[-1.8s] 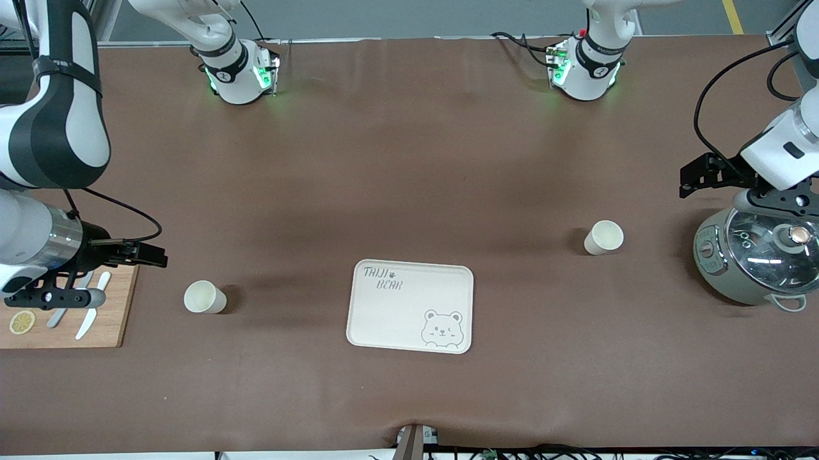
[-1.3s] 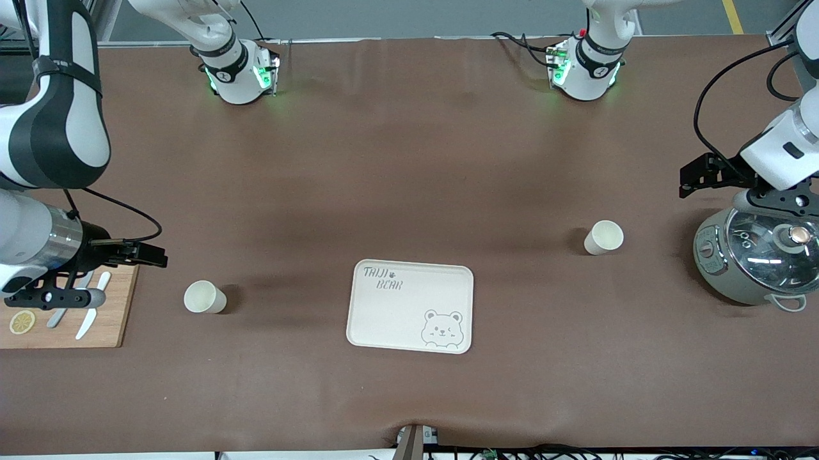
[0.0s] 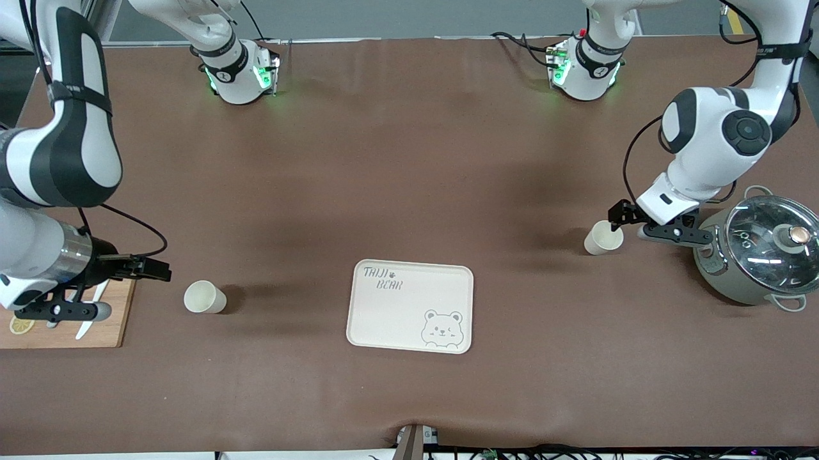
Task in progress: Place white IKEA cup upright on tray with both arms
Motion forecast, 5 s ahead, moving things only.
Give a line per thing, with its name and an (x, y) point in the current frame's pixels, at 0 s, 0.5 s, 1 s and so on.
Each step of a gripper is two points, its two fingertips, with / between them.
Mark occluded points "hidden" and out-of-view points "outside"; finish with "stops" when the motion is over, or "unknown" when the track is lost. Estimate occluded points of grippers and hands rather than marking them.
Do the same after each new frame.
white cup: (604, 238) (604, 238) (604, 238) (604, 238) (604, 238) (604, 238) (611, 245) (609, 263) (571, 277) (521, 287) (480, 293)
robot's left gripper: (614, 229)/(653, 234) (618, 236)/(654, 240) (616, 239)/(653, 242) (611, 240)/(646, 244) (605, 243)/(640, 247) (611, 245)/(627, 247) (620, 250)/(622, 250) (620, 267)/(622, 267) (581, 279)/(583, 278) (520, 289)/(522, 289) (489, 295)/(491, 295)
robot's right gripper: (124, 276)/(168, 277) (120, 299)/(161, 293) (141, 307)/(177, 301) (147, 309)/(183, 303) (154, 311)/(189, 304) (160, 309)/(194, 302) (168, 308)/(201, 301) (169, 309)/(203, 302) (171, 309)/(204, 302) (183, 308)/(200, 305) (193, 307)/(195, 307)

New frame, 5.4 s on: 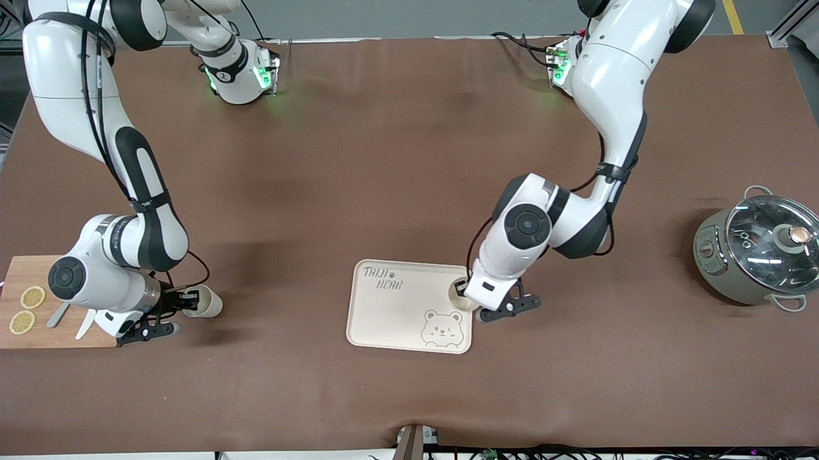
white cup: (202, 302) (211, 302) (219, 302) (237, 301) (285, 300) (333, 298) (360, 299) (374, 298) (376, 299) stops
white cup: (465, 294) (458, 294) (452, 294) stops
robot's left gripper: (473, 295)/(475, 294) (459, 293)/(461, 292) (458, 292)/(459, 291) (457, 294)/(458, 293) (447, 295)/(465, 291) (443, 292)/(478, 282) (465, 290)/(502, 278) (533, 296)/(574, 288) (590, 290)/(636, 291) (687, 275)/(738, 278) (713, 237)/(768, 240)
robot's right gripper: (193, 307)/(195, 307) (194, 308)/(196, 307) (197, 307)/(198, 307) (229, 301)/(231, 301) (282, 296)/(284, 296) (330, 295)/(331, 296) (354, 296)/(355, 297) (367, 295)/(368, 296) (369, 297)/(370, 297) (375, 296)/(376, 296) (371, 294)/(379, 299)

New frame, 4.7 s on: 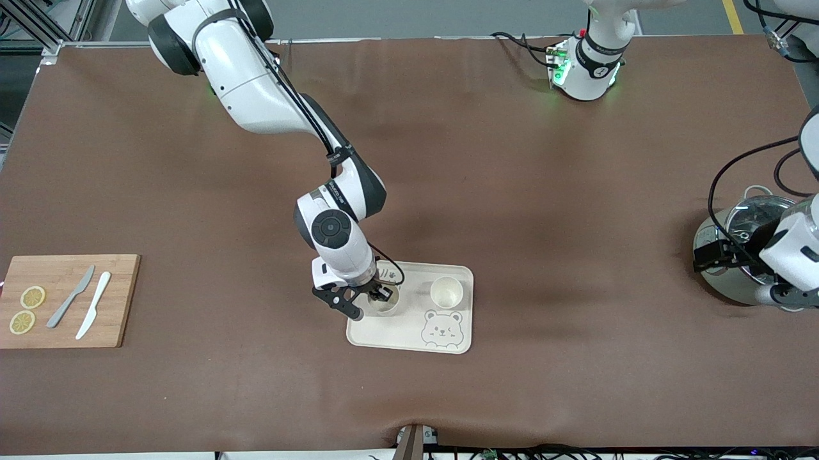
robot's left gripper: (698, 267)/(750, 270) (715, 232)/(770, 235) (710, 236)/(762, 238) (730, 216)/(783, 216) (724, 187)/(779, 188) (752, 134)/(809, 140) (730, 148)/(785, 149) (730, 190)/(786, 190) (718, 204)/(772, 204) (679, 148)/(734, 145) (675, 152)/(730, 154)
robot's right gripper: (375, 296)/(376, 296) (366, 292)/(382, 301) (358, 288)/(387, 304) (357, 290)/(386, 306) (343, 279)/(373, 297) (282, 236)/(321, 255) (155, 166)/(202, 180) (38, 159)/(86, 163) outside/(45, 176) outside/(57, 180) (1, 180)/(62, 182)

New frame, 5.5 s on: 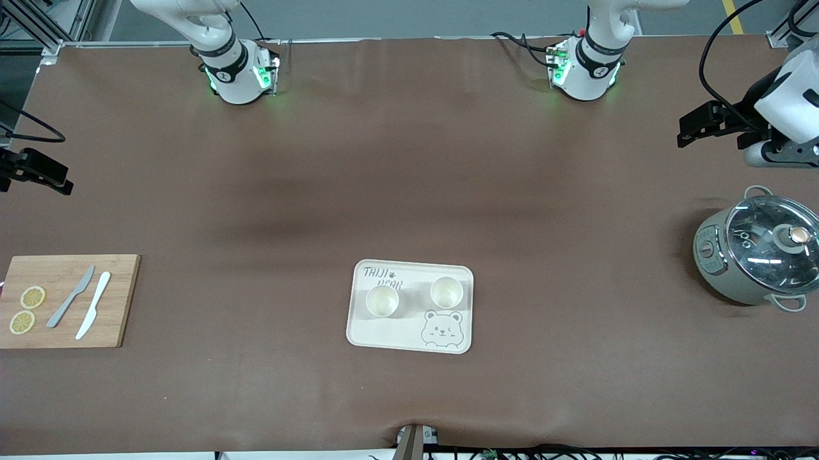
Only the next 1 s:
robot's left gripper: (680, 143)/(735, 145) (679, 148)/(733, 149) (682, 164)/(736, 167)

